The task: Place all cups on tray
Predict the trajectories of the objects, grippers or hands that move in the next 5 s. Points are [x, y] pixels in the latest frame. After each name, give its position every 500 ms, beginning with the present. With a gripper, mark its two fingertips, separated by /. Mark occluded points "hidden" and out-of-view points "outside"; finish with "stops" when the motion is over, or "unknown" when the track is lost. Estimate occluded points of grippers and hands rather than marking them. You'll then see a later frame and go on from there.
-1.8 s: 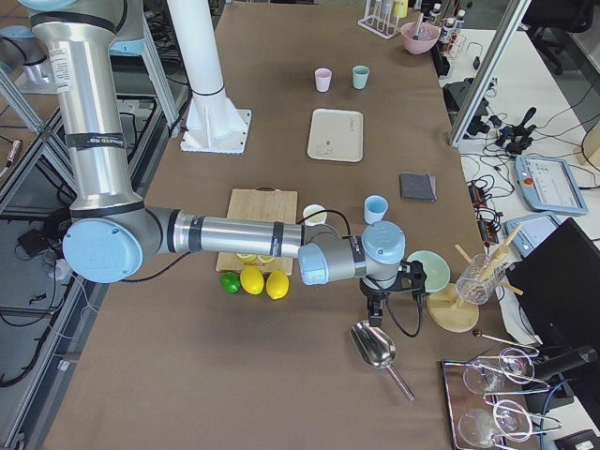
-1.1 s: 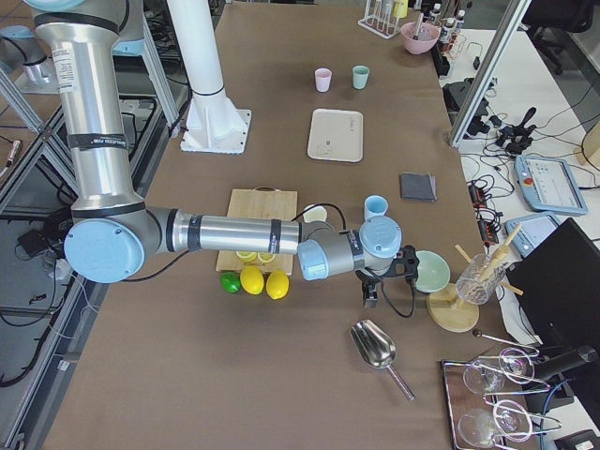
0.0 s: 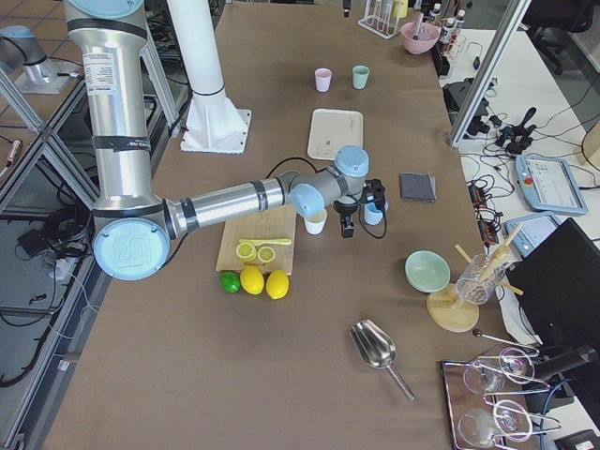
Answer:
cream cup: [314, 219] [314, 219] [314, 219] [314, 219] [315, 212] [319, 192] [323, 171] [325, 153] [322, 143] [319, 132] [319, 132]
robot's left gripper: [348, 10]/[346, 17] [345, 15]/[343, 22] [345, 15]/[343, 22] [344, 15]/[342, 22] [344, 15]/[343, 22] [341, 24]/[341, 32] [334, 43]/[335, 50] [326, 58]/[327, 67] [321, 66]/[322, 74] [321, 71]/[321, 74] [322, 72]/[322, 73]
robot's right gripper: [341, 211]/[346, 235] [326, 209]/[332, 229] [320, 210]/[326, 229] [317, 216]/[322, 233] [316, 221]/[318, 229] [321, 214]/[321, 214] [330, 188]/[331, 188] [327, 154]/[327, 155] [319, 139]/[319, 139] stops

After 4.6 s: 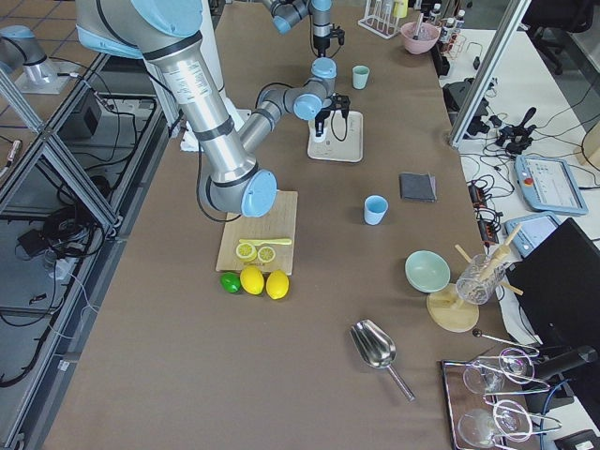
cream cup: [318, 129] [320, 133] [322, 137] stops
pink cup: hidden hidden hidden [336, 90] hidden hidden [325, 113] stops
blue cup: [375, 210] [375, 210] [375, 210] [375, 210] [375, 210] [375, 210] [375, 210] [375, 210] [374, 203] [370, 185] [366, 168]
robot's left gripper: [321, 73]/[321, 73] [324, 72]/[324, 72] [330, 76]/[331, 76] [332, 85]/[332, 85] [328, 97]/[328, 97] [325, 103]/[325, 104] [324, 105]/[324, 105] [323, 101]/[325, 108] [338, 84]/[341, 94] [354, 62]/[356, 73] [360, 49]/[359, 60]
robot's right gripper: [318, 135]/[318, 136] [319, 138]/[319, 138] [323, 143]/[323, 144] [325, 146]/[325, 148] [339, 136]/[339, 151] [366, 151]/[368, 170] [386, 180]/[391, 199] [388, 198]/[393, 219] [376, 208]/[381, 227] [374, 207]/[376, 215] [367, 172]/[367, 173]

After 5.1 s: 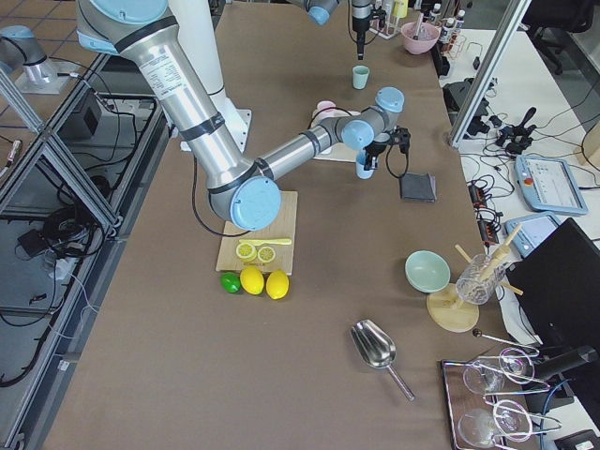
blue cup: [366, 165] [357, 154] [348, 142] [342, 134] [345, 138] [348, 141] stops
green cup: [360, 77] hidden hidden hidden hidden hidden hidden hidden hidden hidden [348, 115]
robot's left gripper: [361, 49]/[360, 60] [366, 54]/[364, 65] [365, 59]/[363, 69] [360, 65]/[358, 73] [359, 69]/[358, 73] [357, 71]/[357, 71] [357, 74]/[357, 74] [349, 92]/[349, 92] [345, 105]/[346, 106] [346, 107]/[347, 111] [353, 79]/[354, 90]
robot's right gripper: [365, 166]/[365, 167] [351, 138]/[351, 139] [342, 133]/[342, 133] [340, 136]/[340, 136] [342, 141]/[342, 142] [346, 143]/[346, 143] [349, 142]/[349, 147] [361, 133]/[359, 150] [365, 147]/[365, 166] [366, 155]/[366, 174] [372, 162]/[373, 183]

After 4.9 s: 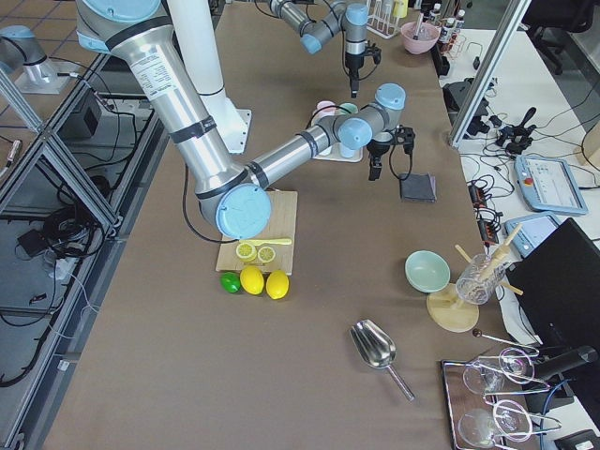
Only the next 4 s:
robot's left gripper: [352, 86]/[353, 96] [363, 35]/[360, 46] [357, 2]/[353, 12] [344, 0]/[341, 9] [342, 1]/[339, 9] [342, 1]/[339, 8] [342, 0]/[339, 7] outside/[340, 2] outside/[340, 1]
robot's right gripper: [371, 159]/[372, 180] [376, 195]/[379, 219] [367, 242]/[371, 269] [356, 269]/[360, 298] [358, 264]/[362, 294] [355, 256]/[359, 285] stops

